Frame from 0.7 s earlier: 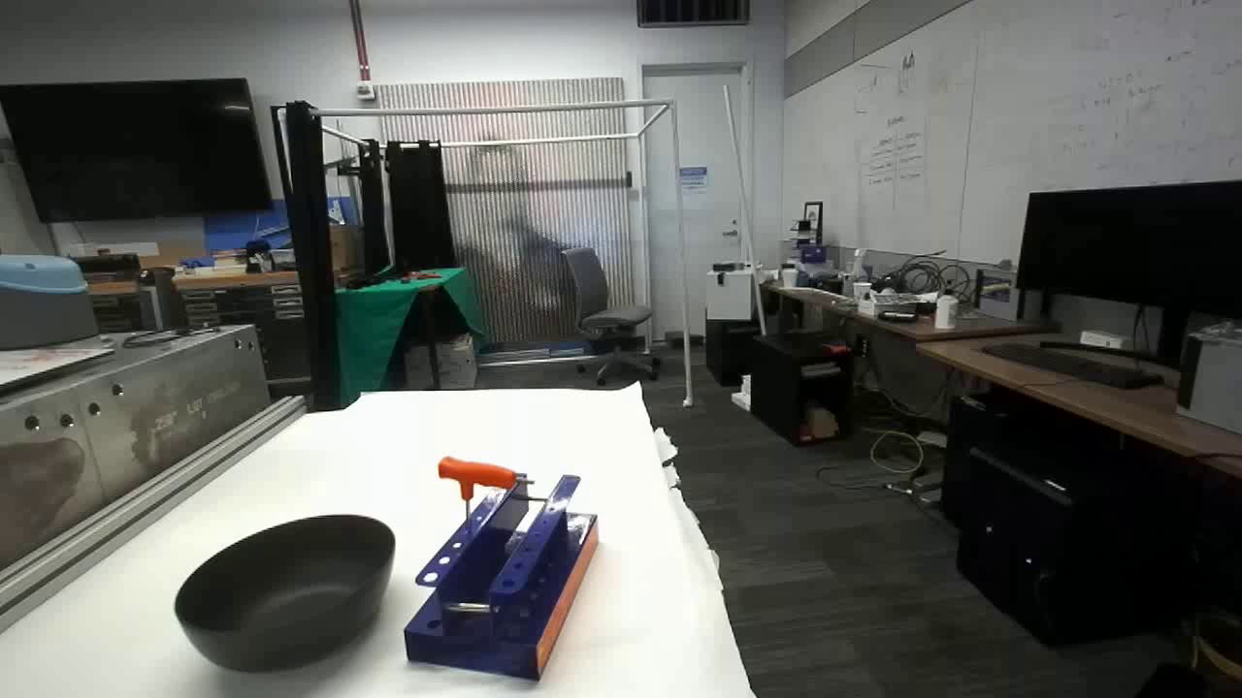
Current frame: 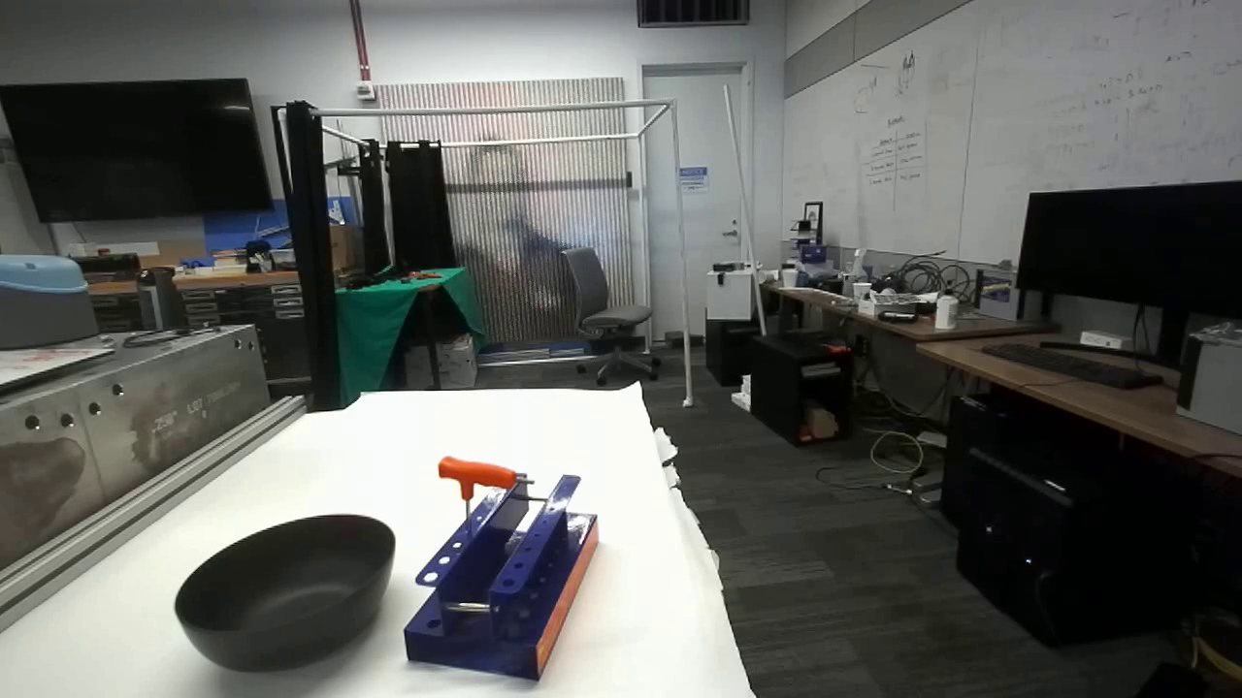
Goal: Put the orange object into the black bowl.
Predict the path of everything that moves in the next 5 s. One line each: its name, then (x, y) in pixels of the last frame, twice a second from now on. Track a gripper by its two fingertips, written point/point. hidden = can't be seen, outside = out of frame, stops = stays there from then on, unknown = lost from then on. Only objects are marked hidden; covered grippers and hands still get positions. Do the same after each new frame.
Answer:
orange T-handle hex key: (475, 481) (475, 481) (475, 481) (475, 481) (475, 481) (469, 486) (468, 433) (409, 399) (334, 386) (293, 431) (251, 476)
gripper: outside (89, 516)/(66, 512) (310, 597)/(317, 565) (388, 510)/(414, 476) (443, 519)/(471, 486) (450, 515)/(459, 505) (453, 480)/(461, 471) (417, 369)/(424, 363) (292, 409)/(303, 401) (184, 532)/(200, 519) (175, 541)/(192, 524)

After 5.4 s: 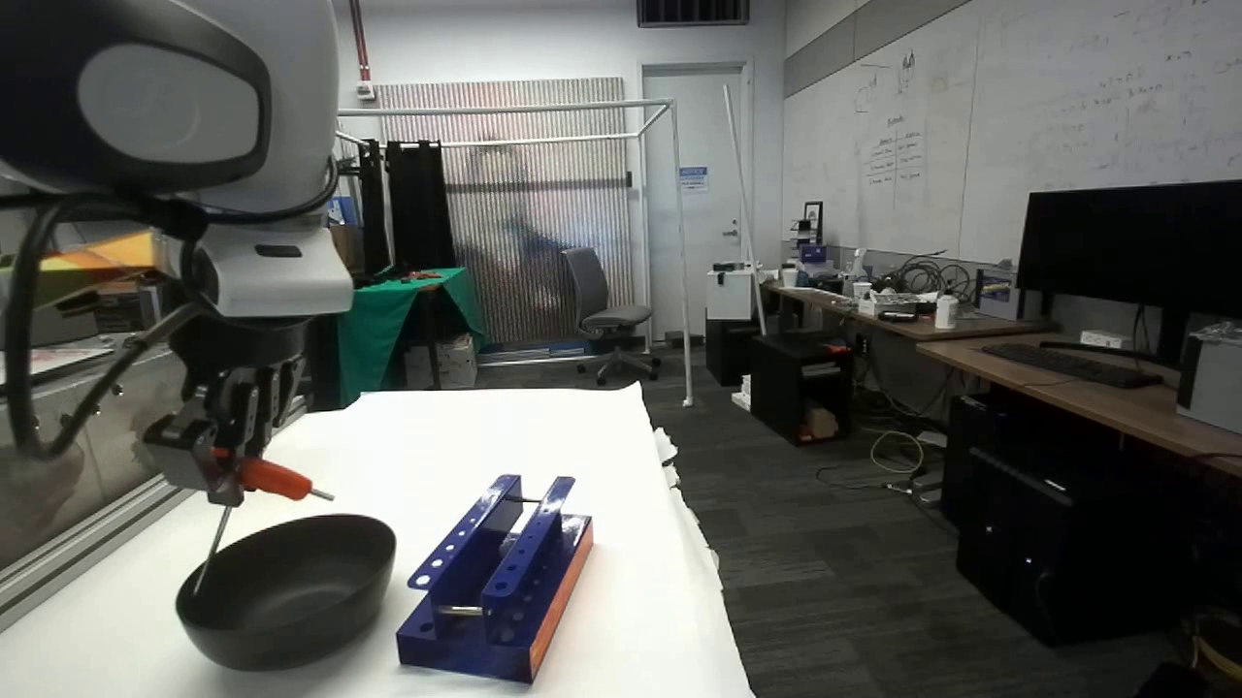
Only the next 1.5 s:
orange T-handle hex key: (258, 485) (272, 516) (276, 580) (300, 652)
gripper: (225, 506)/(241, 491) (250, 530)/(266, 513) (219, 590)/(236, 569) (191, 634)/(230, 587)

